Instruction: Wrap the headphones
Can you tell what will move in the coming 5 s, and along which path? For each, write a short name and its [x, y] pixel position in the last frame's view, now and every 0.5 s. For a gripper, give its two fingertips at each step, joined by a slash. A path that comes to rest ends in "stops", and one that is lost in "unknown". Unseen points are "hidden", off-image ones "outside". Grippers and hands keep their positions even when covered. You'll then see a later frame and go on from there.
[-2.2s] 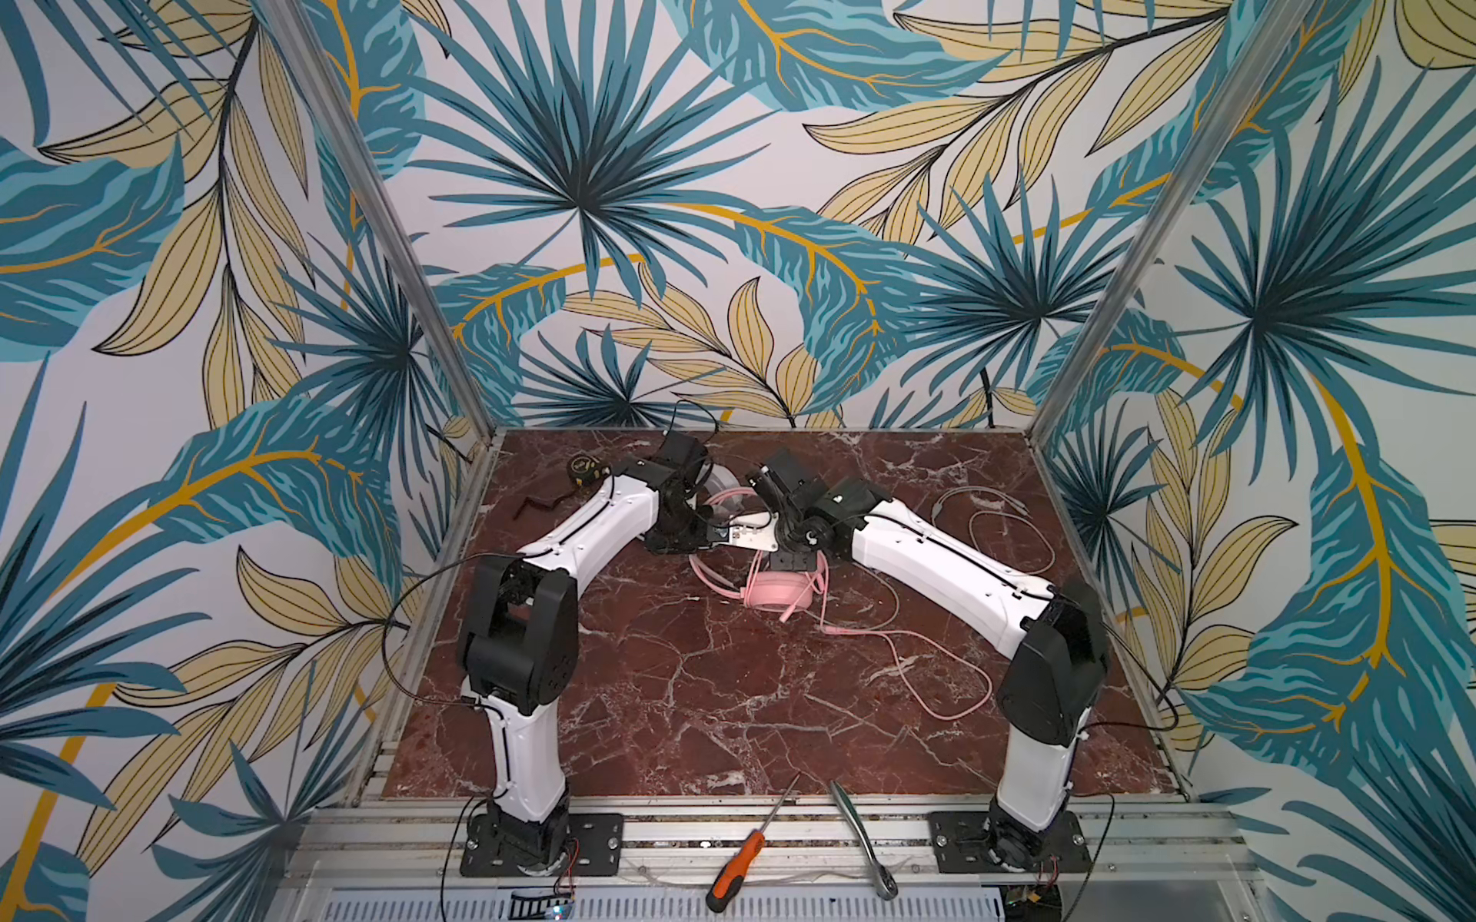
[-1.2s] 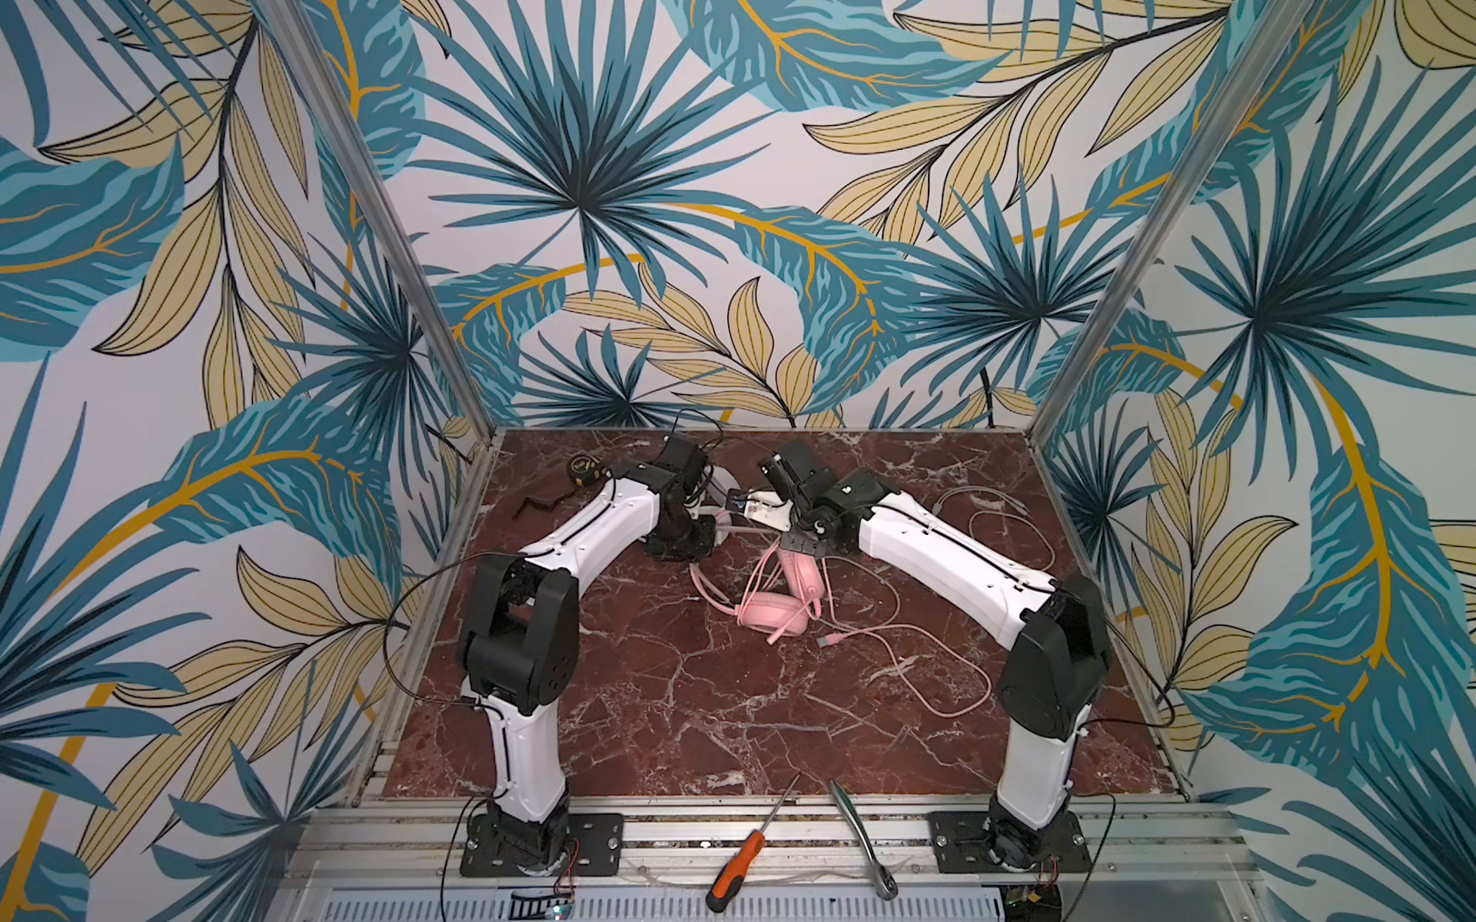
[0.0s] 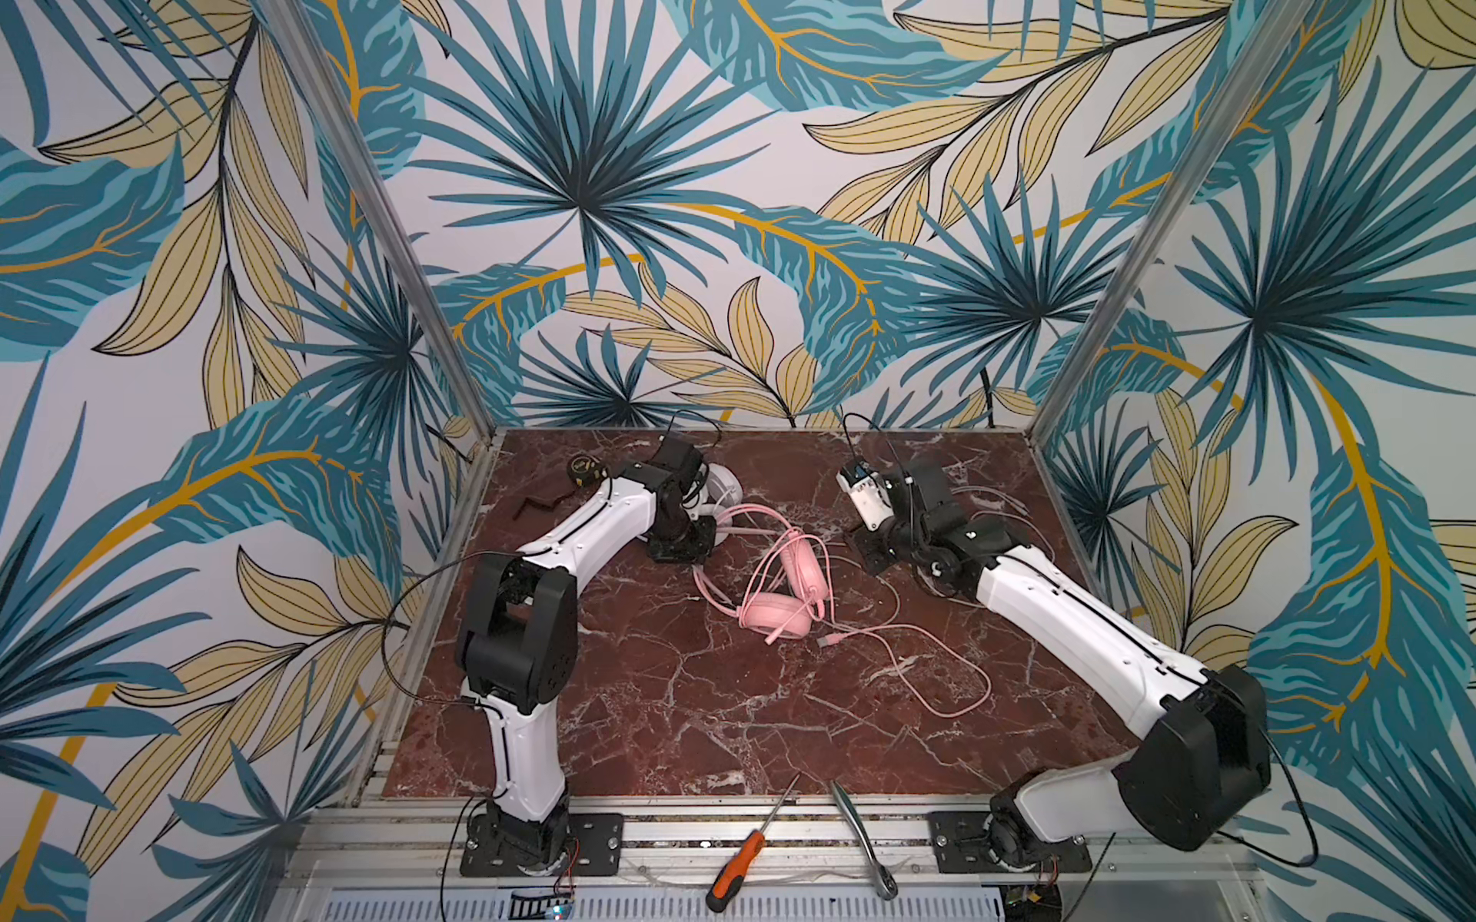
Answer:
right gripper: [870, 572]/[874, 567] [865, 629]/[867, 625] [855, 632]/[857, 627] [847, 627]/[850, 623] [849, 594]/[851, 589] [839, 562]/[841, 558] [829, 562]/[831, 558] [827, 564]/[829, 559] [831, 572]/[833, 567] [834, 589]/[836, 584] [846, 603]/[848, 599]

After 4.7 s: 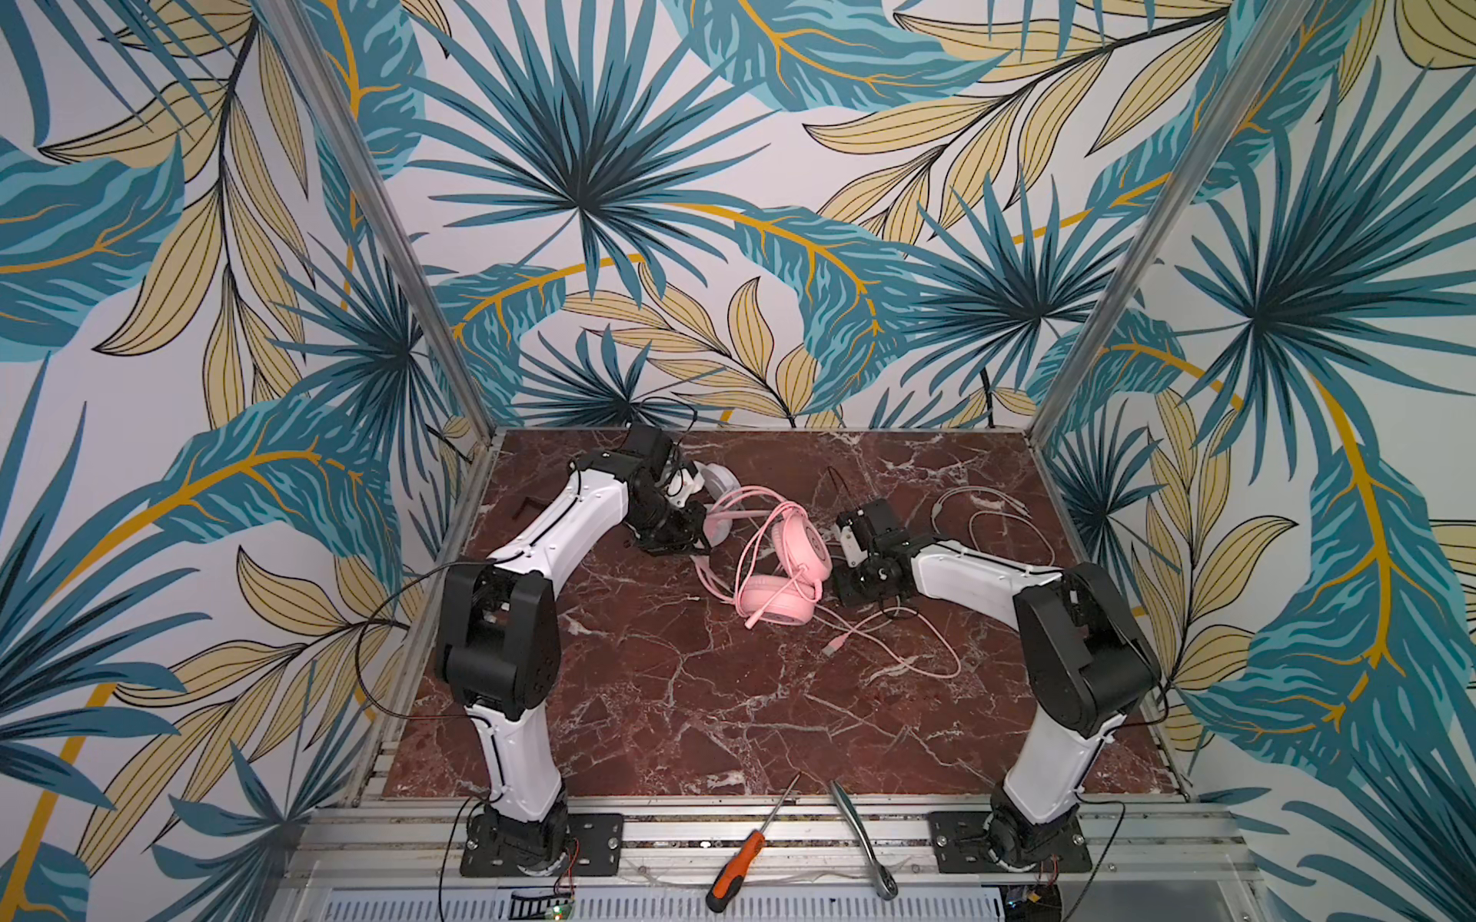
pink wired headphones: [766, 558] [766, 556] [766, 552] [766, 548] [765, 541] [764, 527] [762, 513] [755, 495] [747, 491] [738, 505] [741, 524]
left gripper: [697, 553]/[706, 544] [697, 553]/[706, 544] [697, 551]/[706, 541] [698, 548]/[706, 539] [700, 544]/[707, 535] [702, 539]/[709, 530] [702, 533]/[709, 524] [698, 525]/[702, 516] [687, 523]/[692, 514] [669, 535]/[676, 526] [671, 542]/[680, 533]
right gripper: [837, 599]/[839, 595] [851, 606]/[853, 602] [858, 621]/[860, 617] [865, 636]/[867, 632] [868, 647]/[870, 642] [865, 651]/[867, 647] [858, 655]/[860, 651] [833, 659]/[835, 654] [812, 648]/[814, 643] [789, 627]/[791, 622] [785, 609]/[788, 604]

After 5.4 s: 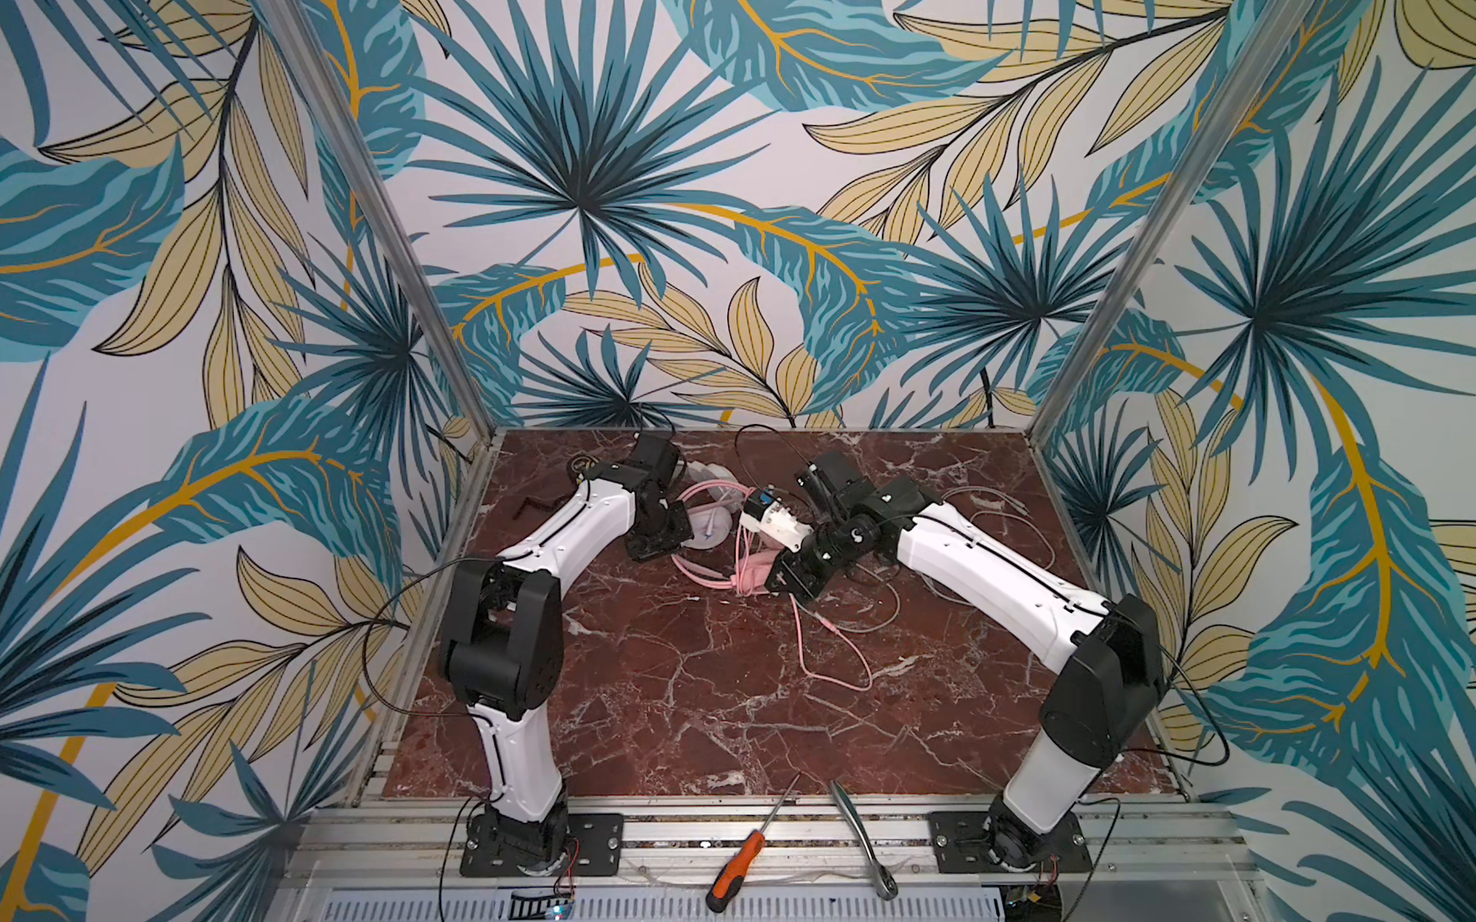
pink wired headphones: [743, 539] [752, 553] [760, 561] [764, 564] [766, 566] [762, 573] [762, 577] [768, 579] [768, 573] [764, 562] [761, 554]
right gripper: [782, 595]/[786, 590] [790, 576]/[794, 571] [798, 564]/[803, 560] [800, 556]/[805, 552] [799, 549]/[803, 544] [809, 534]/[814, 529] [822, 523]/[827, 519] [828, 527]/[833, 523] [828, 546]/[833, 542] [828, 567]/[833, 562] [827, 583]/[832, 578]

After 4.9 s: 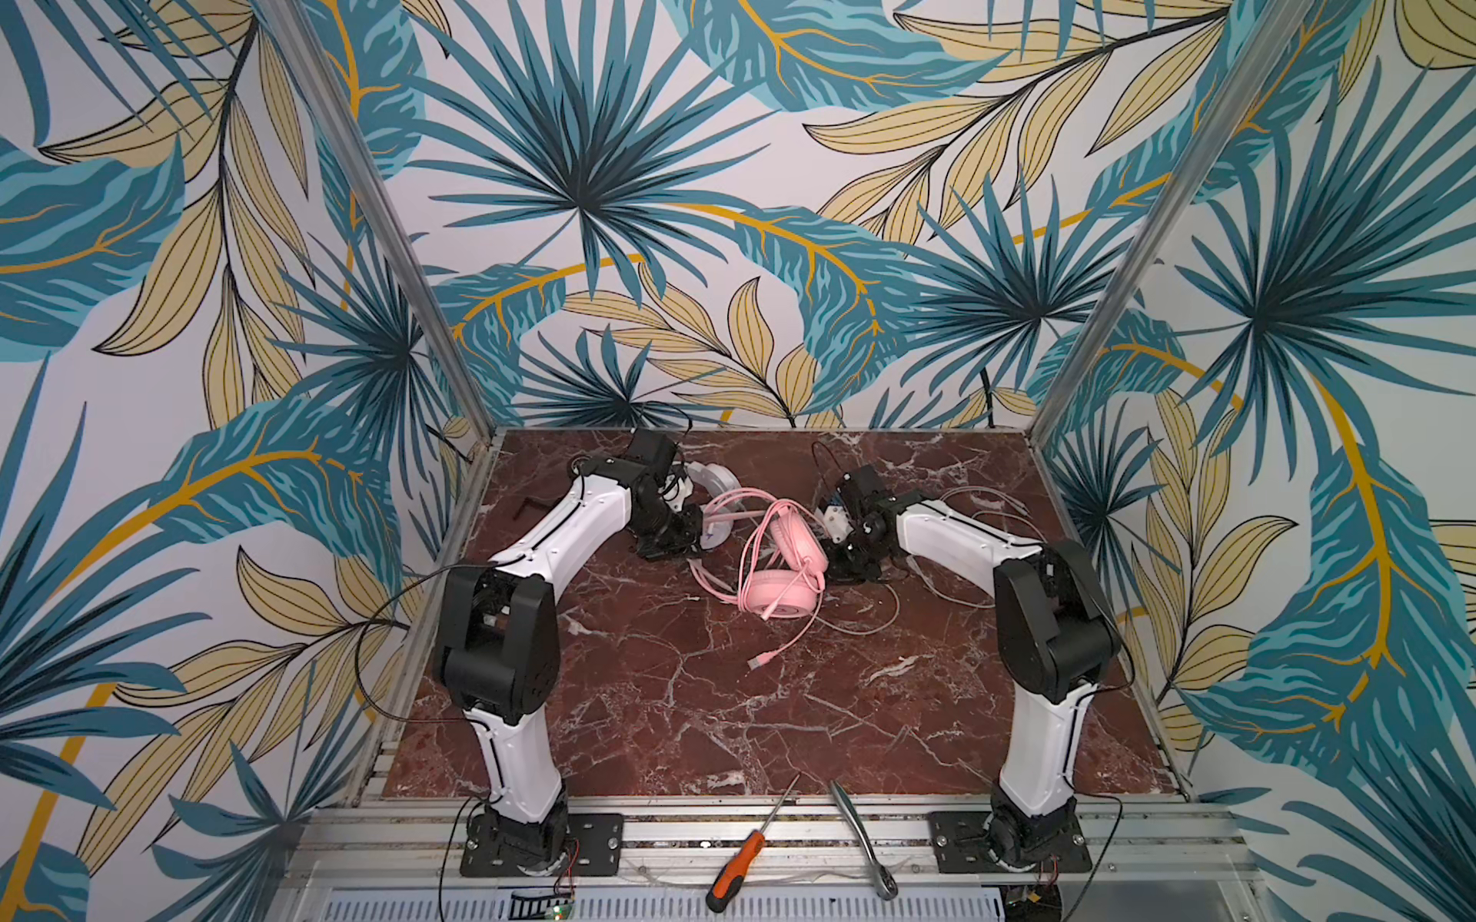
right gripper: [828, 581]/[833, 576] [823, 590]/[828, 585] [822, 609]/[827, 604] [833, 646]/[837, 640] [835, 673]/[837, 659] [796, 680]/[798, 657] [779, 685]/[766, 657] [775, 691]/[756, 662] [774, 688]/[756, 662] [769, 681]/[757, 663] [765, 677]/[761, 670]

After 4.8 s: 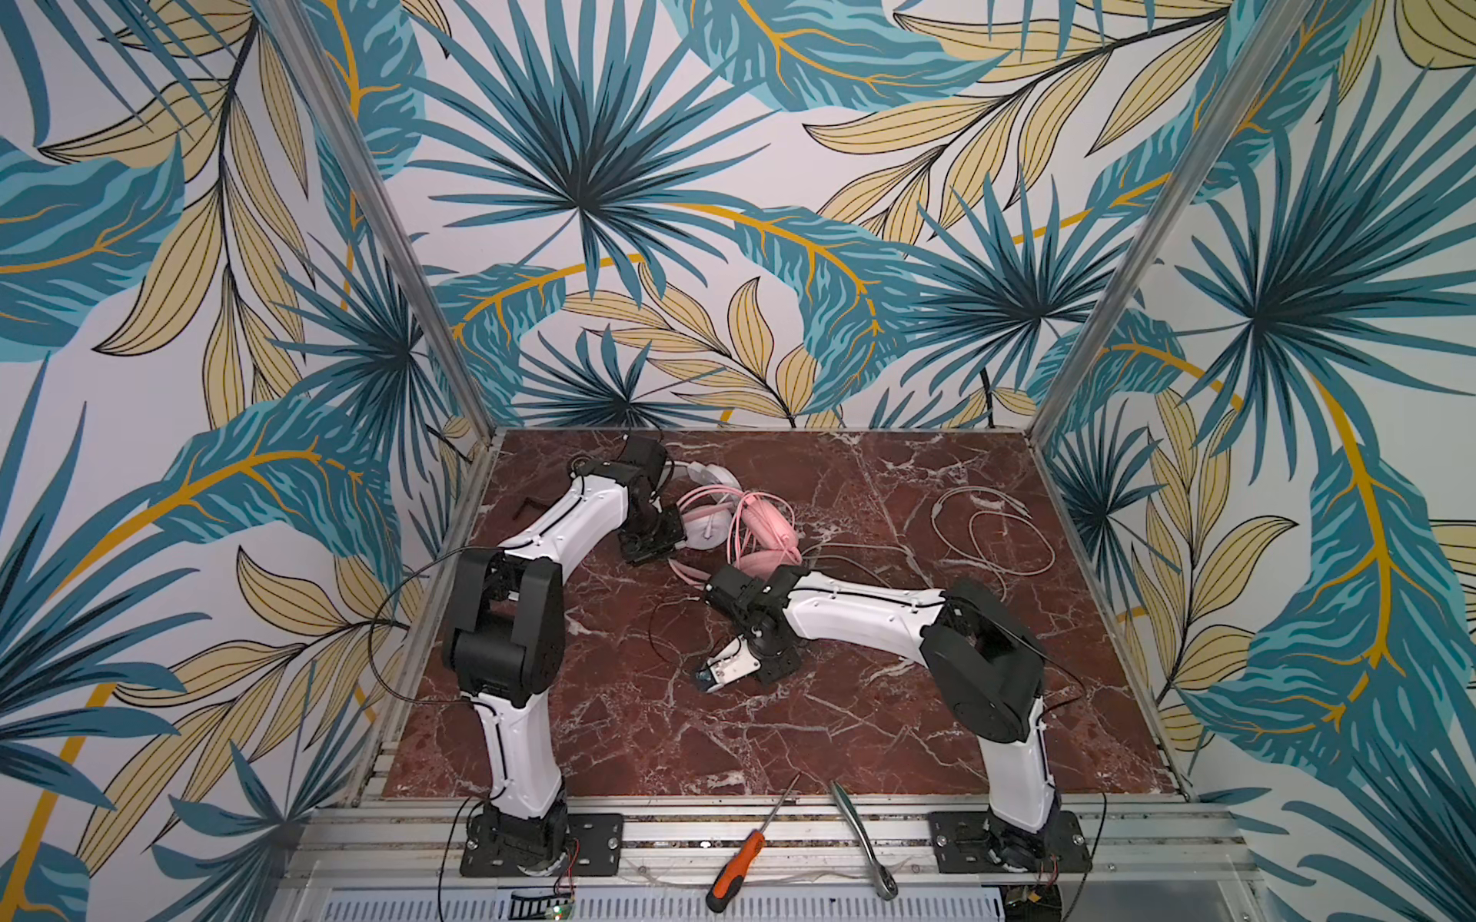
right gripper: [763, 675]/[759, 668] [768, 680]/[763, 673] [748, 671]/[746, 664] [728, 661]/[728, 654] [707, 607]/[709, 600] [713, 546]/[718, 539] [725, 521]/[729, 515] [727, 519]/[732, 514] [726, 536]/[731, 531] [725, 544]/[731, 538] [734, 555]/[724, 536]

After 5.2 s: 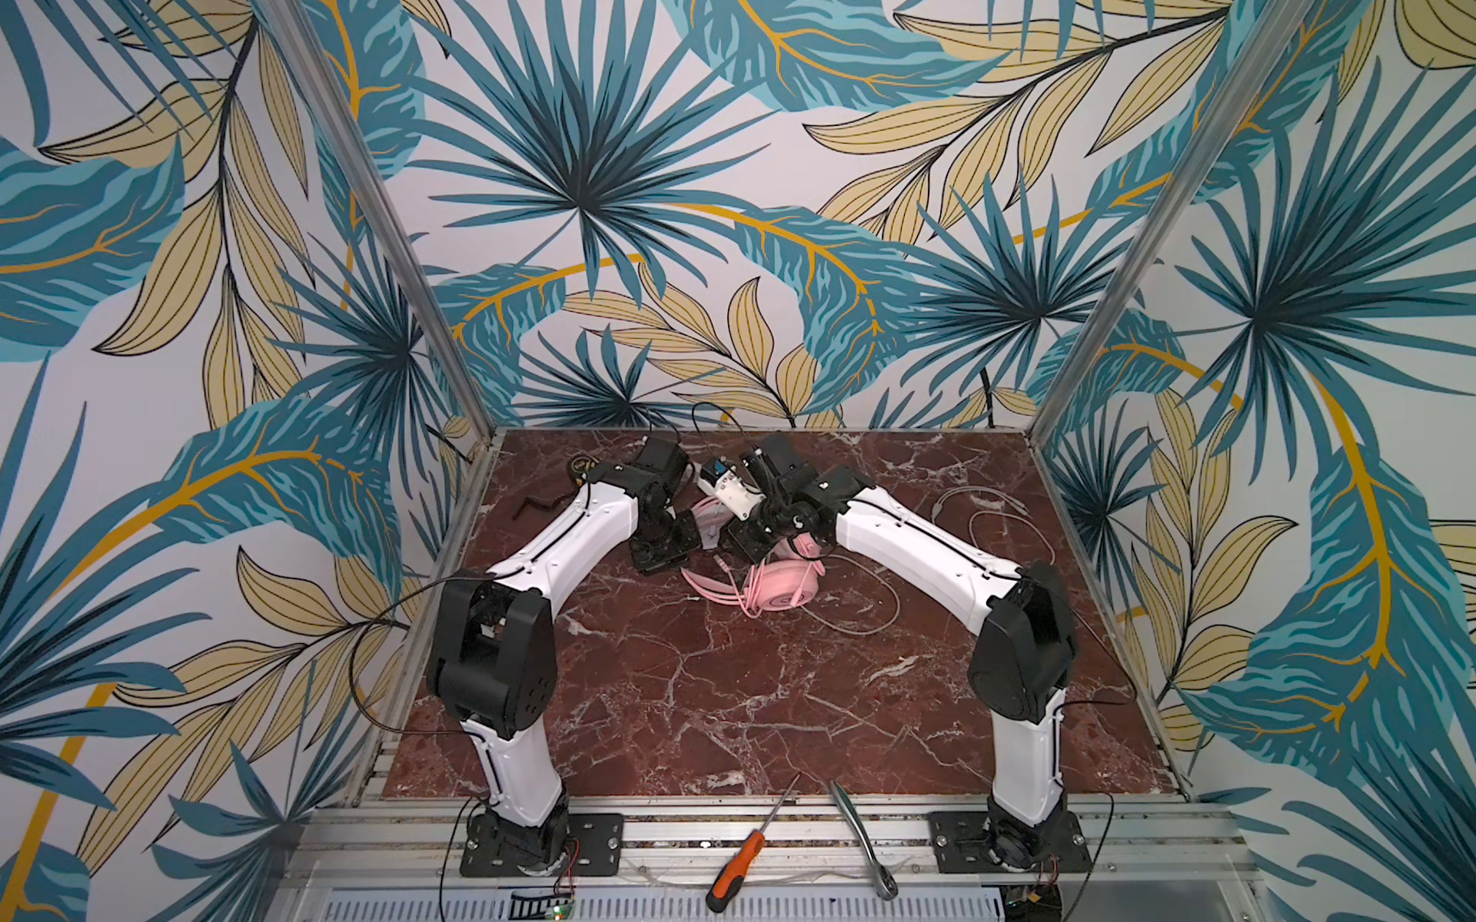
pink wired headphones: [754, 558] [747, 561] [718, 556] [678, 592] [658, 613] [637, 634] [641, 632] [653, 627] stops
left gripper: [680, 560]/[690, 551] [671, 565]/[680, 556] [643, 565]/[652, 556] [598, 598]/[608, 589] [580, 617]/[590, 608] [563, 636]/[572, 627] [570, 634]/[579, 625] [583, 632]/[593, 620] [578, 637]/[613, 611] [575, 612]/[619, 585] [570, 535]/[611, 516]
right gripper: [740, 562]/[720, 535] [767, 567]/[737, 538] [803, 601]/[773, 563] [814, 625]/[782, 586] stops

